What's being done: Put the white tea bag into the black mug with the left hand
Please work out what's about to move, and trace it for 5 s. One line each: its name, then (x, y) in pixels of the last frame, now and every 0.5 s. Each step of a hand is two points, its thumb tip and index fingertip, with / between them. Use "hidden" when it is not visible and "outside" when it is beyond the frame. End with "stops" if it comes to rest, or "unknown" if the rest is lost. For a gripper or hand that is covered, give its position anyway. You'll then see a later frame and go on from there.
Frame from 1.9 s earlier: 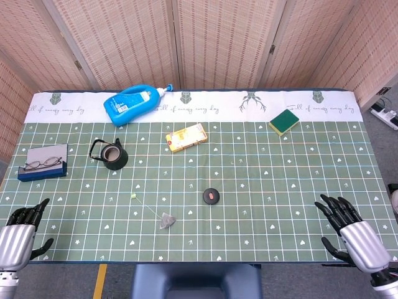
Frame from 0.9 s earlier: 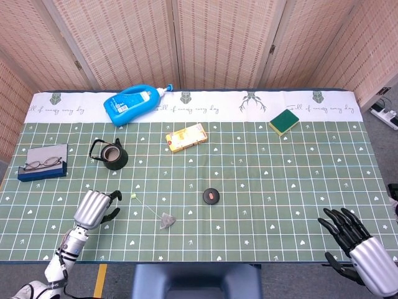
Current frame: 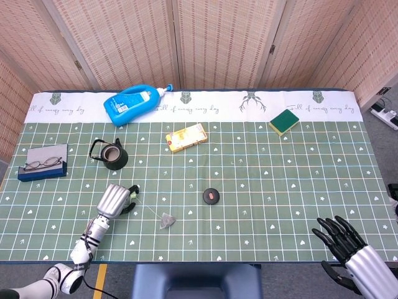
white tea bag: (167, 221) (167, 220) (166, 220) (164, 218) (163, 218) (160, 215) (151, 206) (133, 170) (121, 149) (111, 138) (106, 149)
left robot hand: (134, 204)/(137, 192) (135, 200)/(137, 193) (135, 197)/(135, 194) (132, 197)/(132, 193) (129, 195)/(129, 192) (126, 189)/(126, 186) (123, 180)/(122, 177) (120, 156)/(119, 153) (110, 137)/(109, 134) (98, 124)/(97, 120) (90, 127)/(89, 124)
right robot hand: (323, 262)/(313, 230) (322, 262)/(312, 230) (321, 262)/(311, 230) (320, 261)/(310, 229) (320, 260)/(309, 228) (319, 260)/(308, 228) (319, 259)/(307, 227) (320, 258)/(309, 224) (323, 249)/(315, 214) (325, 240)/(318, 204) (321, 236)/(313, 201)

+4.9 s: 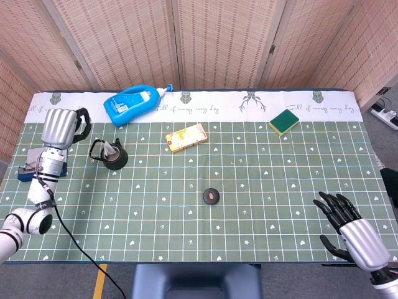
white tea bag: (109, 149) (99, 148) (105, 149) (111, 154) stops
left robot hand: (90, 125)/(88, 121) (94, 134)/(94, 131) (103, 136)/(102, 133) (110, 155)/(109, 152) (114, 179)/(114, 176) (115, 190)/(115, 187) (116, 194)/(117, 187) (114, 195)/(116, 177) (113, 190)/(112, 162) (113, 182)/(114, 154) (112, 180)/(113, 154)
right robot hand: (322, 236)/(313, 201) (320, 236)/(313, 201) (323, 238)/(316, 203) (322, 243)/(314, 208) (321, 248)/(312, 214) (319, 252)/(309, 219) (318, 254)/(307, 222) stops

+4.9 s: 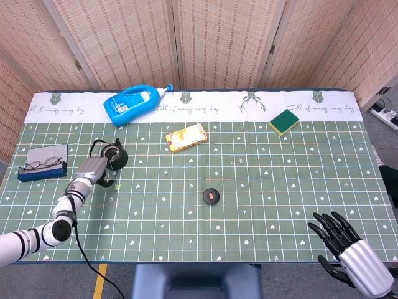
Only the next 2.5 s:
left robot hand: (113, 181)/(114, 154) (109, 179)/(110, 153) (112, 178)/(114, 153) (102, 182)/(101, 150) (60, 214)/(48, 175) (47, 239)/(32, 201)
right robot hand: (319, 257)/(308, 224) (319, 255)/(308, 223) (318, 255)/(307, 222) (317, 255)/(306, 222) (317, 242)/(307, 208) (318, 235)/(308, 200)

